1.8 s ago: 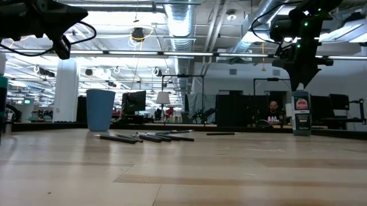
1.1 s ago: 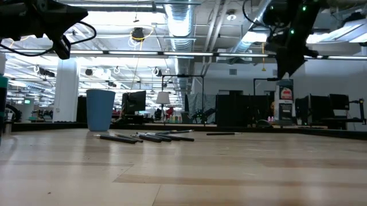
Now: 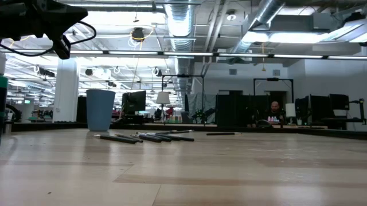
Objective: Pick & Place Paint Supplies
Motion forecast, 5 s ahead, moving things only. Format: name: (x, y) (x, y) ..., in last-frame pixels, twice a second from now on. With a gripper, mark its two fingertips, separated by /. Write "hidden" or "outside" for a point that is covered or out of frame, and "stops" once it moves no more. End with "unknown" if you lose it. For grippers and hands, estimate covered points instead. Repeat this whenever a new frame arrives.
robot's left gripper: (87, 13)/(86, 12) (87, 13)/(86, 12) (87, 12)/(86, 12) (86, 12)/(86, 11) (86, 12)/(86, 11) (86, 12)/(86, 11) (86, 12)/(86, 11) (86, 11)/(86, 11) (85, 2)/(85, 2) outside outside

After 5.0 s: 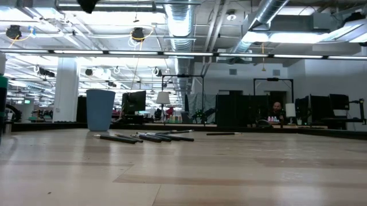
white paint bottle: hidden hidden hidden hidden hidden hidden (32, 88) (92, 71) (143, 74) (194, 77) (223, 84)
robot's left gripper: outside (42, 3)/outside outside outside outside outside (50, 48)/(41, 42) (100, 35)/(97, 28) (158, 26)/(157, 17) (209, 18)/(210, 9) (218, 43)/(220, 35)

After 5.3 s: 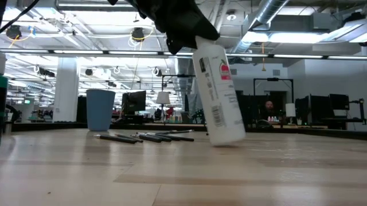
white paint bottle: (218, 91) (210, 92) (209, 92) (209, 92) (209, 92) (210, 92) (216, 89) (223, 85) (219, 92) (168, 122) (144, 128)
black paintbrush with pointed bristles: (115, 138) (115, 138) (115, 138) (115, 138) (115, 138) (115, 138) (115, 138) (115, 138) (115, 138) (105, 138) hidden
robot's left gripper: (214, 47)/(216, 39) (215, 46)/(217, 35) outside outside outside outside outside stops
robot's right gripper: outside outside outside outside/(226, 13) (202, 30)/(201, 43) (203, 44)/(202, 50) (205, 45)/(204, 49) (214, 45)/(213, 49) (222, 32)/(218, 43) (211, 24)/(210, 39) (146, 44)/(148, 58)

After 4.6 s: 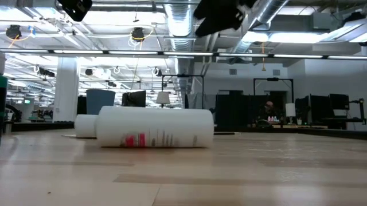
white paint bottle: (147, 127) (142, 129) (138, 131) (150, 132) (166, 106) (166, 31) (176, 7) (163, 36) (146, 59) (143, 54) (143, 48)
robot's left gripper: outside outside outside outside outside outside outside outside outside (105, 26)/(92, 12) (118, 3)/outside
robot's right gripper: (192, 26)/(194, 41) (137, 52)/(140, 65) (74, 72)/(92, 87) (86, 140)/(106, 137) (113, 123)/(120, 123) outside outside outside/(129, 8) (122, 3)/(122, 28) outside/(123, 21) outside/(123, 19)

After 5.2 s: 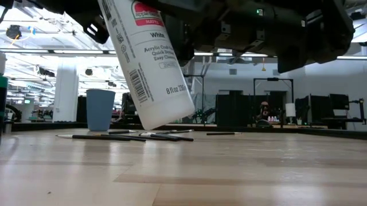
white paint bottle: (143, 46) (142, 51) (140, 57) (140, 37) (138, 43) (129, 63) (124, 71) (123, 73) stops
robot's left gripper: (117, 1)/outside outside outside (120, 25)/(116, 19) (122, 28)/(118, 21) (128, 41)/(125, 35) (131, 35)/(127, 30) (131, 36)/(127, 30) (127, 37)/(124, 32) outside outside
robot's right gripper: outside/(123, 19) (121, 15)/(123, 39) outside/(122, 26) outside/(123, 8) outside/(123, 20) (122, 18)/(122, 38) (121, 28)/(122, 47) (123, 28)/(123, 49) outside/(146, 15) outside outside

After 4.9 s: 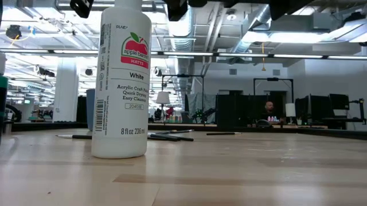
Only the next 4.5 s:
white paint bottle: (122, 73) (123, 73) (125, 73) (131, 74) (132, 74) (135, 74) (136, 74) (136, 74) (138, 74) (139, 74)
robot's right gripper: outside (121, 2)/(121, 2) (126, 19)/(126, 19) outside outside outside/(137, 6) outside/(138, 13) (120, 5)/(125, 32) (123, 12)/(125, 23) (131, 0)/(131, 13)

